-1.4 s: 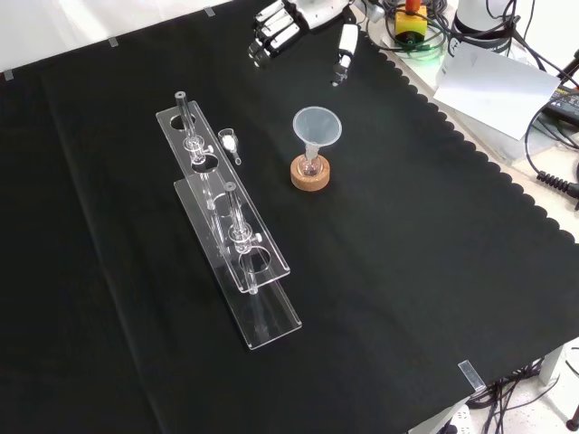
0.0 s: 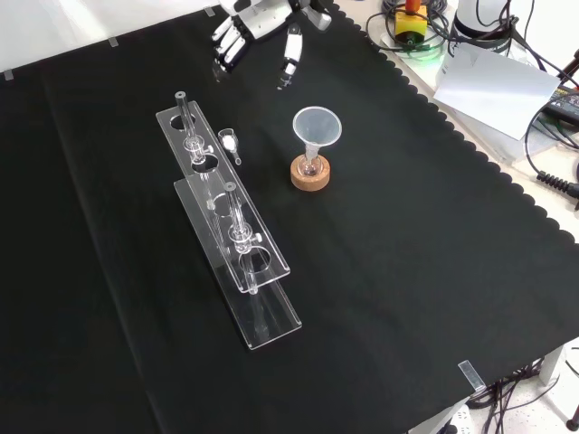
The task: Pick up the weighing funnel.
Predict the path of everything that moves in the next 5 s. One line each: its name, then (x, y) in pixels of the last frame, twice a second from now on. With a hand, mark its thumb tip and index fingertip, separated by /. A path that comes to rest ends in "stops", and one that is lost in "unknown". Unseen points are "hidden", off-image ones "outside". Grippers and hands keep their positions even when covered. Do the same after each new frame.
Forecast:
white five-fingered robot hand: (280, 88)/(218, 79) (263, 98)/(202, 92) (253, 113)/(197, 106) (248, 124)/(197, 116) (251, 128)/(202, 122) (252, 131)/(206, 128) (249, 134)/(207, 132) (246, 136)/(208, 135) (245, 136)/(209, 135) stops

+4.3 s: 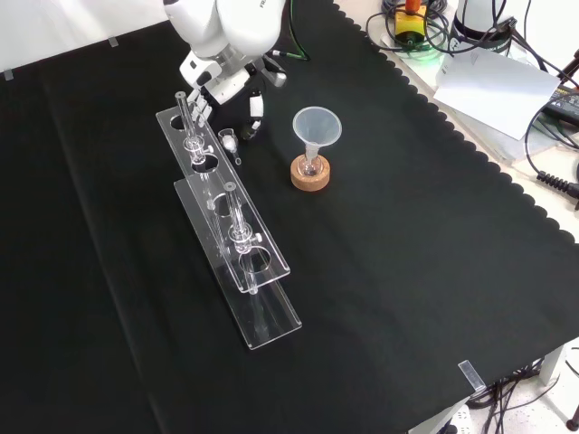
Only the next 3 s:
glass weighing funnel with white powder: (230, 144) (230, 144) (230, 144) (230, 144) (230, 145) (227, 140) (223, 124)
white five-fingered robot hand: (244, 137)/(209, 136) (242, 138)/(209, 137) (241, 139)/(209, 139) (240, 140)/(211, 140) (240, 140)/(217, 141) (238, 137)/(215, 137) (235, 121)/(212, 121)

